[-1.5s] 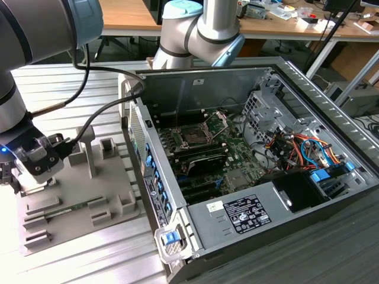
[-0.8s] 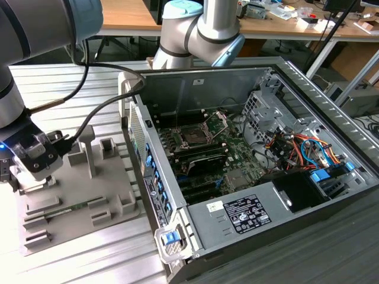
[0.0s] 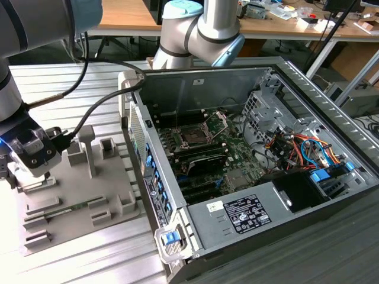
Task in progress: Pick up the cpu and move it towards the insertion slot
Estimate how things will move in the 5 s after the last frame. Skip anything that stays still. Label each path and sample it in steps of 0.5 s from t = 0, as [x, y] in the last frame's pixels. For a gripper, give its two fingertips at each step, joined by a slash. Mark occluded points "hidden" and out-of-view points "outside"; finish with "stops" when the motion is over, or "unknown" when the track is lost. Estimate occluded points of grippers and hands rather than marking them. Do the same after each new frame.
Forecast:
silver square CPU: [30, 178] [29, 177] [28, 175] [27, 174] [26, 172] [26, 171] [25, 170] [25, 169] [24, 168] stops
gripper: [44, 173]/[15, 182] [43, 171]/[14, 181] [43, 170]/[13, 179] [42, 169]/[12, 178] [42, 168]/[12, 177] [41, 166]/[11, 176] [40, 165]/[10, 175] [39, 163]/[9, 172] stops

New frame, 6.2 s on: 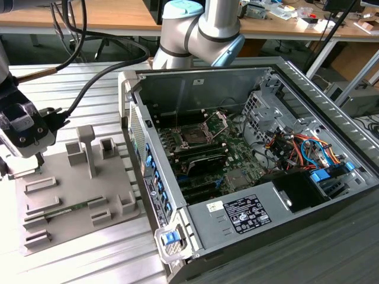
silver square CPU: [22, 164] [22, 164] [21, 163] [21, 162] [20, 161] [19, 160] [19, 159] [19, 158] stops
gripper: [38, 160]/[6, 169] [37, 159]/[6, 168] [37, 158]/[5, 168] [36, 158]/[5, 167] [36, 156]/[3, 165] [35, 155]/[3, 164] [35, 154]/[2, 163] [34, 153]/[2, 163] stops

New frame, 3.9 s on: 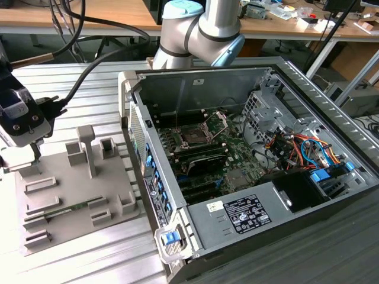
silver square CPU: [18, 158] [18, 157] [17, 157] [17, 156] [16, 155] [16, 154] [15, 154] [15, 152] [14, 151] stops
gripper: [34, 153]/[1, 162] [34, 152]/[1, 161] [33, 151]/[0, 161] [33, 151]/outside [33, 150]/outside [32, 150]/outside [32, 149]/outside [32, 148]/outside [31, 146]/outside stops

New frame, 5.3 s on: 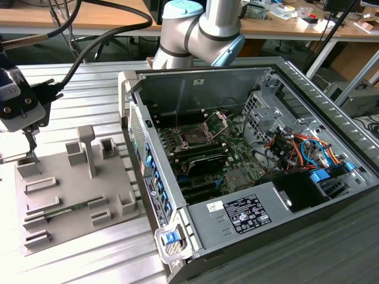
silver square CPU: [12, 148] [11, 146] [10, 144] [9, 142] [8, 140] [8, 139] [7, 137] [6, 135] [5, 133] [4, 132] [3, 130]
gripper: [29, 143]/outside [29, 142]/outside [28, 140]/outside [27, 138]/outside [26, 136]/outside [25, 135]/outside [24, 133]/outside [23, 131]/outside [23, 130]/outside [22, 128]/outside [21, 127]/outside

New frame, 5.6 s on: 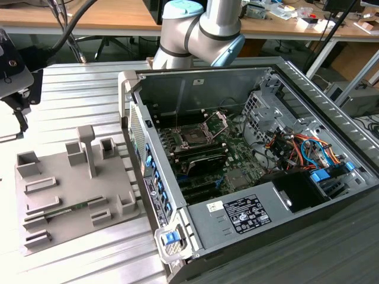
silver square CPU: [2, 128] [2, 126] [1, 124] [0, 121] [0, 118] [0, 115] [0, 113] [0, 110] [0, 107] [0, 104] [0, 102]
gripper: [20, 125]/outside [19, 122]/outside [18, 120]/outside [17, 117]/outside [15, 114]/outside [14, 111]/outside [12, 108]/outside [11, 106]/outside [9, 102]/outside [8, 99]/outside [6, 95]/outside

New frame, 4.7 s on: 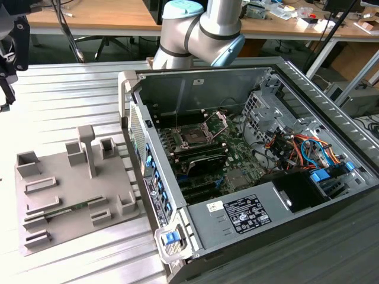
gripper: [7, 97]/outside [5, 94]/outside [3, 91]/outside [2, 88]/outside [1, 86]/outside [0, 84]/outside [0, 84]/outside [1, 84]/outside [4, 83]/outside [8, 83]/outside [12, 83]/outside

